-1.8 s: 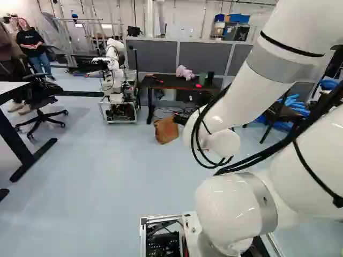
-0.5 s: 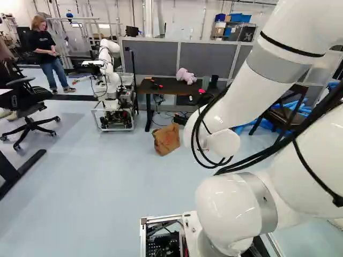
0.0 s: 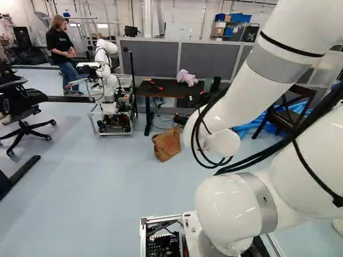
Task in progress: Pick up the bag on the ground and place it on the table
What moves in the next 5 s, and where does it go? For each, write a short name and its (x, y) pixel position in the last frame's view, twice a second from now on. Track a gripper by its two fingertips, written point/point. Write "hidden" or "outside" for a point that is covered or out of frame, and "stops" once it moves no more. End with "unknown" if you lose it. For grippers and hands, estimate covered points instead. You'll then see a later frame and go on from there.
brown paper bag: (167, 145) (176, 150) (183, 157) (186, 164) (187, 166) stops
robot's right gripper: (177, 115)/(201, 114) (177, 115)/(201, 114) (177, 115)/(201, 114) (177, 115)/(201, 114) (177, 114)/(200, 113) (176, 111)/(198, 110) (174, 113)/(195, 112) (174, 115)/(194, 115) (174, 117)/(193, 118) (175, 120)/(193, 122) (176, 124)/(193, 127)

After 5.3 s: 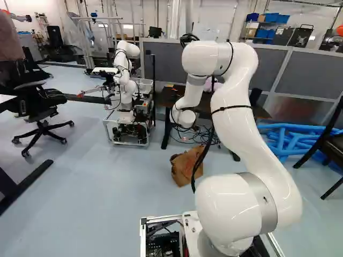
robot's right gripper: (177, 127)/(193, 131) (178, 133)/(193, 138) (178, 136)/(193, 141) (177, 138)/(191, 144) (176, 143)/(190, 151) (177, 146)/(189, 155) (176, 148)/(187, 158) (175, 152)/(185, 163) (175, 155)/(185, 166) (178, 159)/(182, 163) (179, 160)/(180, 161)

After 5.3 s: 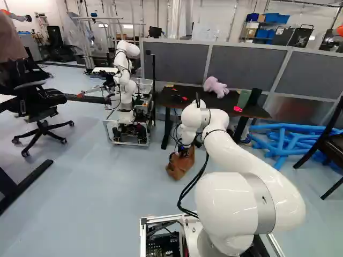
brown paper bag: (181, 163) (180, 164) (180, 165) (182, 166) (183, 167) (184, 168) (186, 168) (188, 167) (191, 166) (193, 165) (195, 164)
robot's right gripper: (179, 160)/(180, 160) (178, 160)/(179, 161) (180, 161)/(180, 161) (181, 161)/(182, 162) (183, 160)/(184, 161) (185, 160)/(186, 160) (188, 161)/(189, 161) (191, 162)/(192, 162) (193, 162)/(195, 162) (196, 162)/(197, 162) (198, 162)/(200, 163)

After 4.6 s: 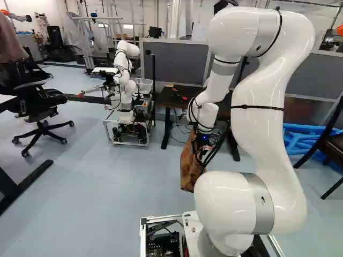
brown paper bag: (193, 164) (196, 164) (198, 162) (202, 158) (205, 154) (208, 149) (211, 142) (212, 135) (212, 128) (213, 123) (213, 118)
robot's right gripper: (196, 162)/(197, 162) (199, 163)/(200, 163) (201, 162)/(203, 162) (204, 159)/(205, 159) (208, 155)/(209, 155) (211, 150)/(212, 150) (213, 143)/(215, 143) (214, 135)/(216, 135) (214, 128)/(215, 128) (214, 121)/(215, 121) (214, 114)/(216, 114)

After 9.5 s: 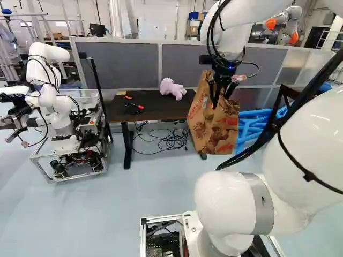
brown paper bag: (213, 116) (213, 116) (213, 116) (213, 116) (213, 116) (213, 116) (213, 116) (212, 113) (210, 110) (209, 108) (206, 109)
robot's right gripper: (215, 114)/(216, 114) (215, 114)/(216, 114) (215, 114)/(216, 114) (215, 114)/(216, 114) (215, 114)/(216, 114) (215, 114)/(216, 114) (215, 114)/(216, 114) (214, 112)/(215, 112) (211, 108)/(213, 108) (211, 104)/(212, 104) (207, 107)/(208, 107)

